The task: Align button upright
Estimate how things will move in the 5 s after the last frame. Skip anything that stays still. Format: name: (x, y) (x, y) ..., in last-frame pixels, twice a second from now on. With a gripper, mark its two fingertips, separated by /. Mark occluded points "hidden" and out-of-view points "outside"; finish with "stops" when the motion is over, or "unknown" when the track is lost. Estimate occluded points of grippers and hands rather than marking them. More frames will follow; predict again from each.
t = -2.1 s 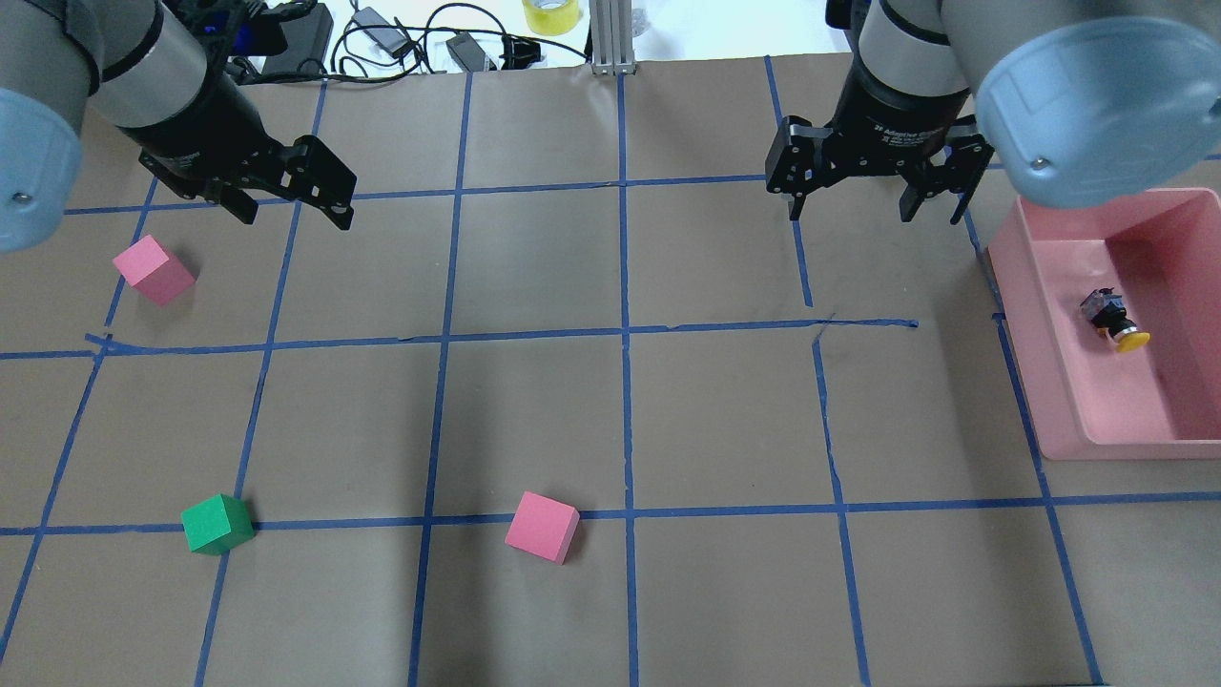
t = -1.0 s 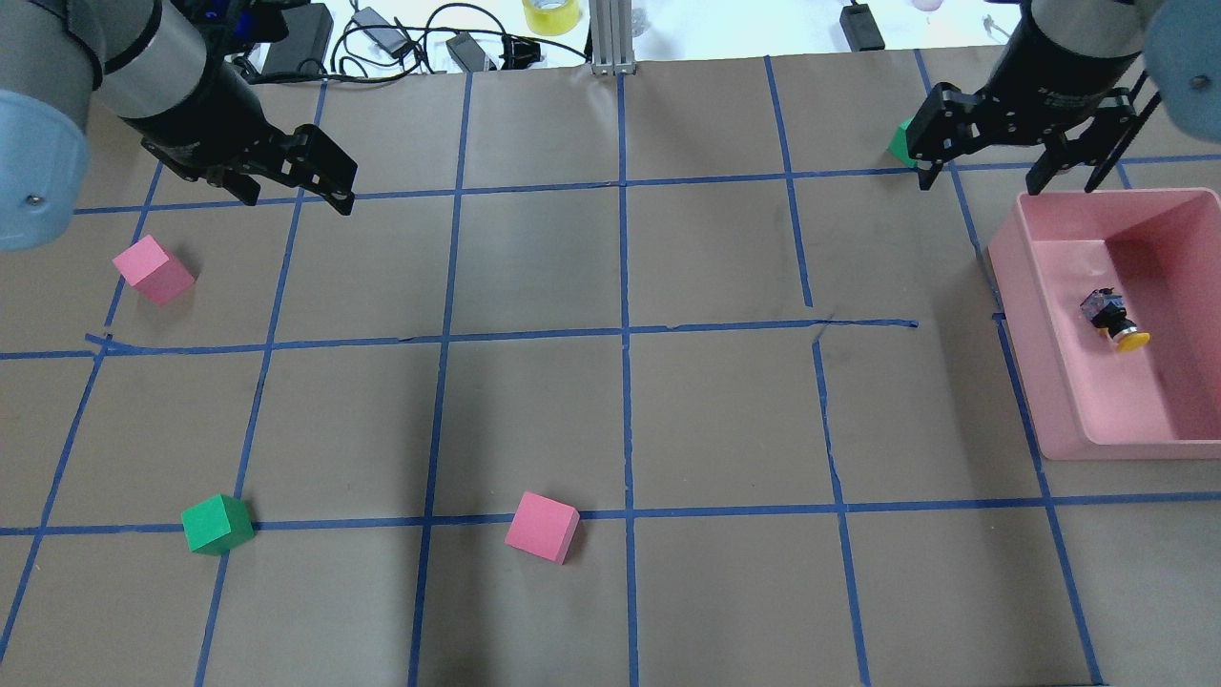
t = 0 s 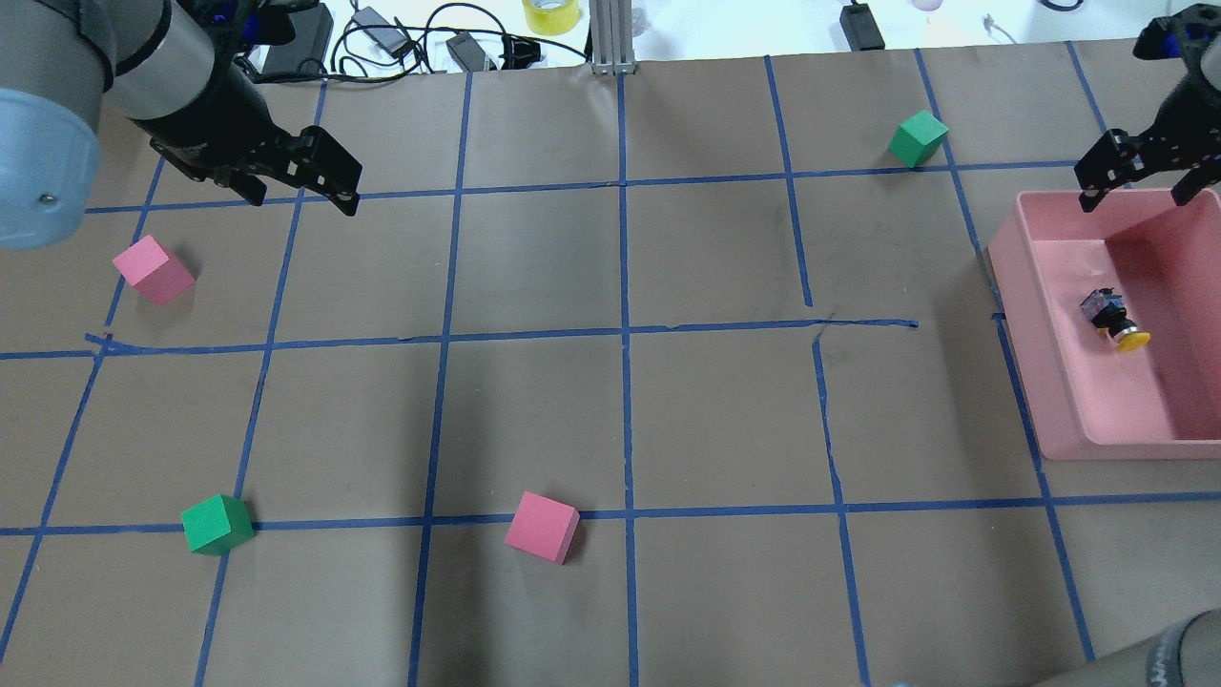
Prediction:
yellow-capped black push button: (1114, 319) (1114, 319) (1114, 319) (1114, 319) (1114, 319) (1114, 319) (1113, 319) (1111, 320) (1113, 311) (1059, 266) (979, 206)
robot's left gripper: (265, 199)/(351, 207) (270, 205)/(355, 213) (272, 203)/(356, 211) (275, 201)/(359, 209) (277, 209)/(360, 221) (275, 209)/(359, 222) (272, 207)/(353, 225) (281, 214)/(361, 231) (285, 220)/(364, 238) (286, 223)/(365, 241) (291, 234)/(369, 252)
robot's right gripper: (1086, 206)/(1172, 200) (1082, 255)/(1158, 249) (1076, 292)/(1149, 286) (1070, 298)/(1140, 291) (1066, 302)/(1136, 294) (1061, 306)/(1130, 299) (1057, 308)/(1125, 300) (1053, 318)/(1115, 309) (1074, 312)/(1097, 308) (1102, 253)/(1128, 247) (988, 188)/(1016, 183)

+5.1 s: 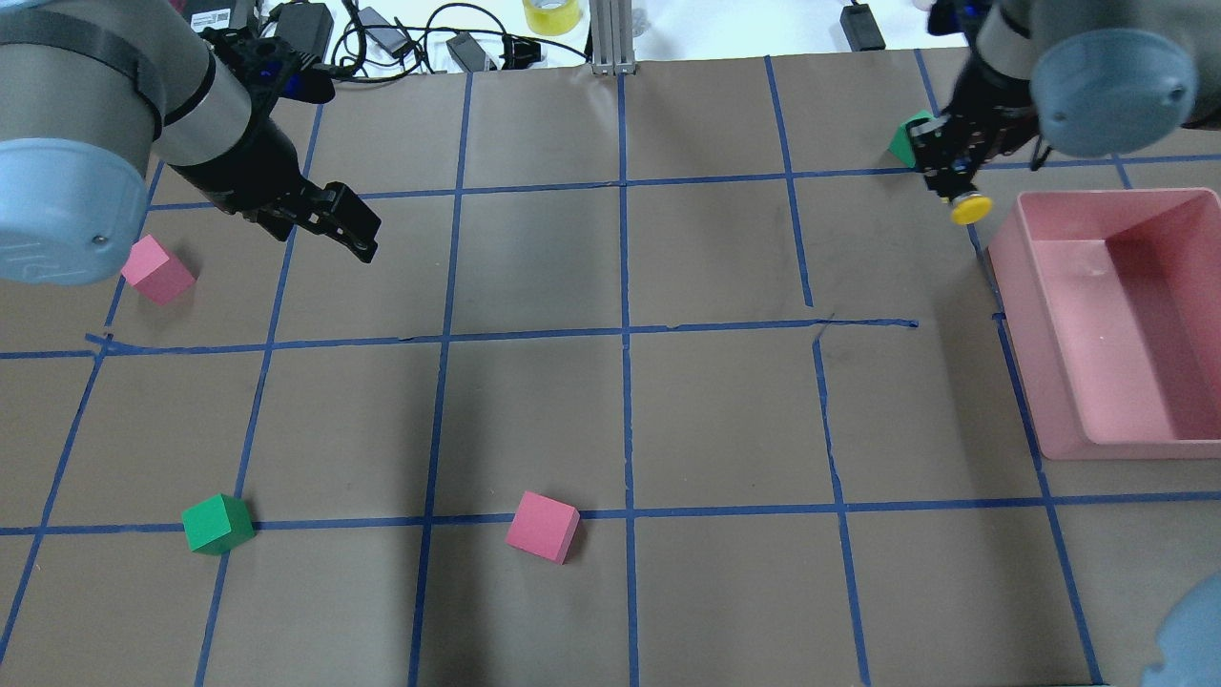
yellow-capped black push button: (960, 191) (732, 241) (626, 296) (609, 329) (610, 339) stops
robot's left gripper: (291, 235)/(369, 254) (294, 230)/(373, 249) (270, 214)/(353, 235) (244, 240)/(328, 260) (249, 267)/(338, 268) (268, 273)/(355, 265) (274, 280)/(360, 271) (295, 302)/(379, 290) (396, 307)/(473, 286) (502, 334)/(569, 307) (554, 360)/(620, 338)
robot's right gripper: (929, 184)/(957, 179) (712, 226)/(738, 223) (607, 285)/(631, 282) (590, 318)/(614, 315) (597, 332)/(620, 329) (587, 337)/(631, 331) (584, 300)/(652, 292) (722, 244)/(797, 233) (827, 183)/(920, 174) (844, 153)/(948, 141) (844, 148)/(952, 136)

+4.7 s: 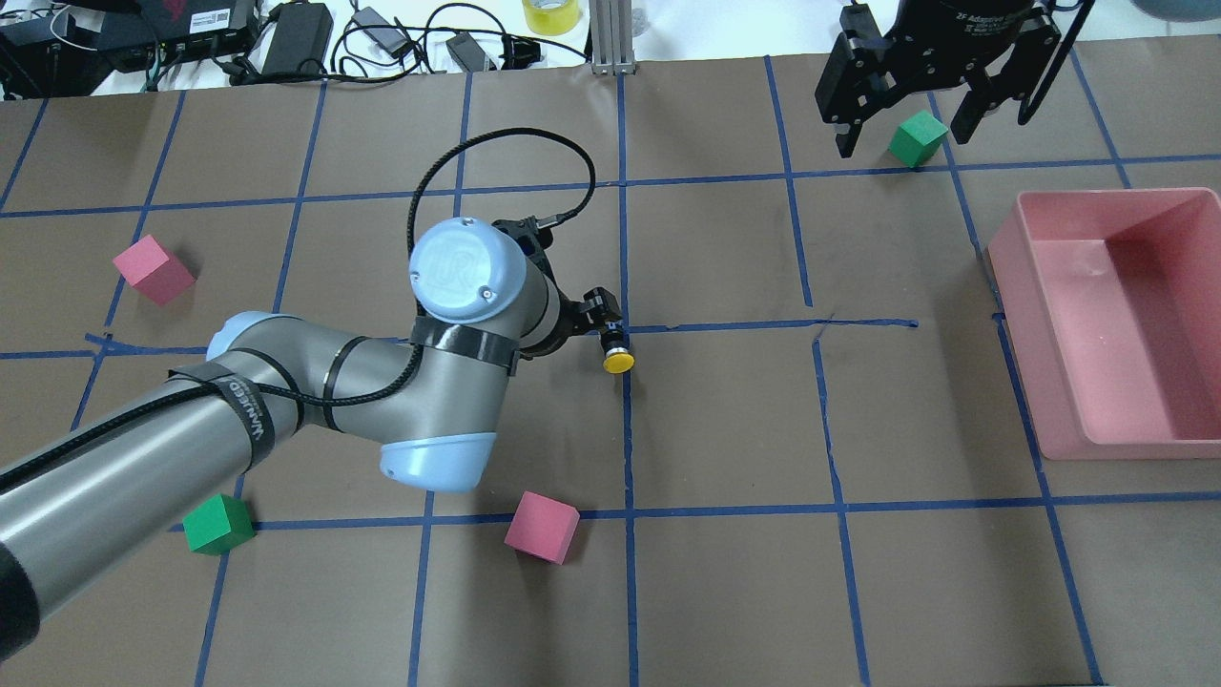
yellow-capped black push button: (614, 342) (614, 342) hidden hidden (624, 321) (626, 318) (631, 314) (634, 323) (635, 348) (634, 358) (633, 361)
robot's left gripper: (531, 351)/(598, 326) (565, 365)/(631, 345) (580, 375)/(639, 358) (587, 370)/(640, 355) (609, 341)/(638, 332) (614, 354)/(638, 336) (621, 326)/(635, 297) (641, 343)/(652, 313) (640, 366)/(650, 337) (640, 374)/(650, 346) (620, 378)/(641, 319)

